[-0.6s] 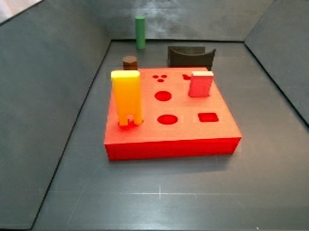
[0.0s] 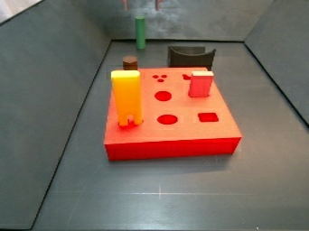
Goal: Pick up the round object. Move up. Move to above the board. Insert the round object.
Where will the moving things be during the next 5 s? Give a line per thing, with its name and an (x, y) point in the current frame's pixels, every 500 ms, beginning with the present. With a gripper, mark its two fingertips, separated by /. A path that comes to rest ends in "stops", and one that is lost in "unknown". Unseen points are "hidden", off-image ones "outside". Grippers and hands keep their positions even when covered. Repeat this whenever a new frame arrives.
green cylinder: (141, 32) (141, 32) (141, 32) (140, 32) (140, 33) (140, 33) (140, 23) (138, 13) (136, 4) hidden hidden
gripper: (157, 10)/(130, 11) (152, 18)/(128, 21) (152, 24)/(129, 27) (147, 30)/(133, 32) (145, 31)/(134, 32) (145, 31)/(135, 32) (146, 21)/(135, 23) (144, 11)/(133, 12) outside outside outside

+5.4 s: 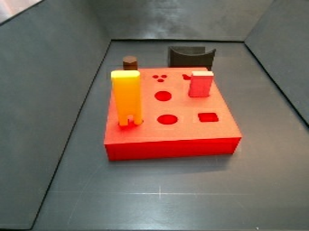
green cylinder: hidden hidden hidden hidden hidden hidden (162, 11) (172, 46) (163, 66) (165, 72) (166, 83)
gripper: outside outside outside outside outside outside outside (185, 46)/(163, 45) (174, 65)/(154, 65) (176, 72)/(157, 71) (177, 85)/(158, 84)

